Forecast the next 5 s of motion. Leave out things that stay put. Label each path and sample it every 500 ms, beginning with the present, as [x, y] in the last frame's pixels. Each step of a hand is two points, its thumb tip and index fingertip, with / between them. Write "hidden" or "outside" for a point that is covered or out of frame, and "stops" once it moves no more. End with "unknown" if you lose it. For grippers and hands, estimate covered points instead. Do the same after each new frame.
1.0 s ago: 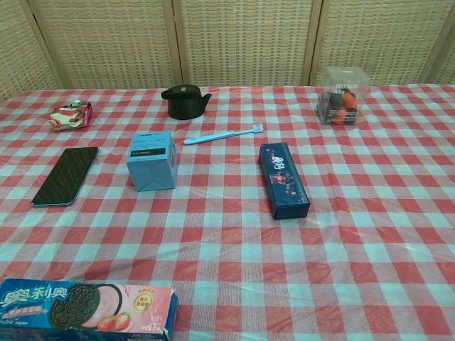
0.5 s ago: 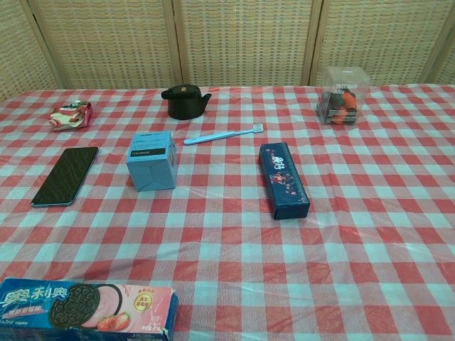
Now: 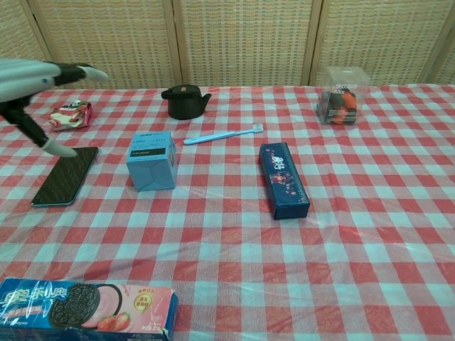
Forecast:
small light blue box: [152, 161] [152, 161] [152, 161] [163, 133] [170, 139] [174, 164] [162, 177] [147, 179] [145, 180] [144, 177] [156, 161]
five-fingered robot hand: [75, 153]/[107, 77] [139, 175]/[171, 114] [159, 171]/[179, 123] [168, 135]/[175, 101] [170, 136]/[175, 108] [173, 168]/[182, 132] [147, 185]/[166, 124] [121, 192]/[156, 126] [141, 204]/[183, 139] [152, 201]/[173, 162] [169, 171]/[178, 138]

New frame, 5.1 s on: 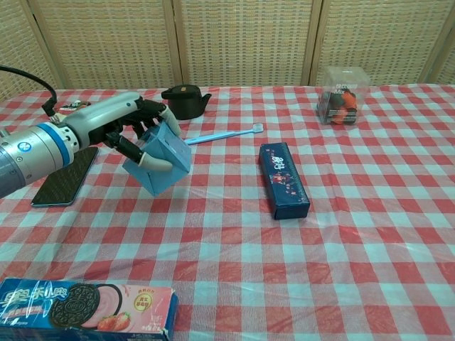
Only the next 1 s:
small light blue box: [158, 158] [152, 157] [142, 173]
five-fingered robot hand: [171, 167]/[178, 134] [162, 153]/[165, 129] [149, 162]/[152, 109]

